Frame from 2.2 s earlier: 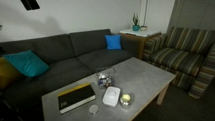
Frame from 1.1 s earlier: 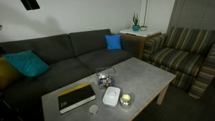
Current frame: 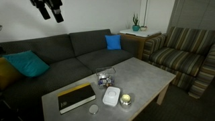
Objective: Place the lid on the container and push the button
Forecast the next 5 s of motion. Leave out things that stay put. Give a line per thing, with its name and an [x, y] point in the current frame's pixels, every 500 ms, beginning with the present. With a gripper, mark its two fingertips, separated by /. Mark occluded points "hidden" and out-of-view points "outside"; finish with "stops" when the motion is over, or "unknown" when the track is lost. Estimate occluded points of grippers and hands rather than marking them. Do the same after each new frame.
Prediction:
gripper: [62, 20]/[49, 18] [66, 29]/[51, 26] [79, 50]/[62, 43] [80, 53]/[64, 45] [82, 64]/[66, 57] [94, 82]/[80, 76] [99, 87]/[85, 81] [99, 86]/[85, 81] [106, 87]/[92, 83] [114, 92]/[101, 89] [115, 93]/[102, 90]

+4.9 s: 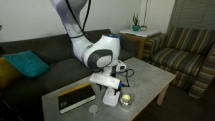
gripper: [115, 93]/[102, 90] [115, 93]/[102, 89] [117, 93]/[105, 90] [117, 93]/[105, 91] [117, 93]/[105, 91] [119, 94]/[107, 93] [120, 91]/[109, 90] [116, 92]/[105, 90] [116, 91]/[104, 90] [116, 92]/[105, 91] [117, 97]/[106, 95]

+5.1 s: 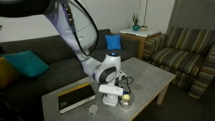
white plastic lid with button: [112, 96] [112, 96] [112, 96] [112, 96] [112, 96] [112, 96] [112, 96] [112, 96] [112, 96] [112, 96] [111, 88]
gripper: [118, 98]/[107, 95] [118, 97]/[107, 95] [116, 95]/[105, 92] [117, 93]/[106, 91] [118, 94]/[107, 91] [118, 96]/[107, 93] [117, 96]/[106, 92] [116, 95]/[106, 92] [114, 95]/[108, 93] [116, 95]/[110, 93] [122, 88]/[115, 87]

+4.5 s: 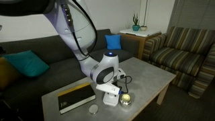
white plastic lid with button: [112, 96] [111, 89] [111, 81] [110, 74] [110, 74] [110, 74] [109, 74] [111, 68] [112, 63] [109, 65] [108, 65]
gripper: [115, 95]/[109, 93] [122, 89]/[115, 87] [117, 74]/[110, 73] [115, 72]/[109, 70] [114, 76]/[109, 73] [112, 74]/[108, 70] [111, 74]/[108, 70] [111, 69]/[110, 64] [113, 64]/[112, 60] [110, 66]/[110, 62] [109, 66]/[109, 62]

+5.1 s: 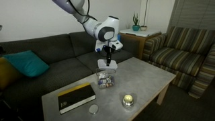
white plastic lid with button: [107, 65] [105, 65] [105, 67] [106, 69] [106, 71] stops
gripper: [108, 66]/[108, 62] [106, 66]/[106, 62] [106, 68]/[106, 64] [107, 70]/[107, 66] [107, 72]/[107, 68] [107, 73]/[106, 69] [109, 72]/[107, 67] [110, 68]/[108, 64] [109, 67]/[108, 66] [107, 69]/[107, 69] [108, 70]/[108, 70]

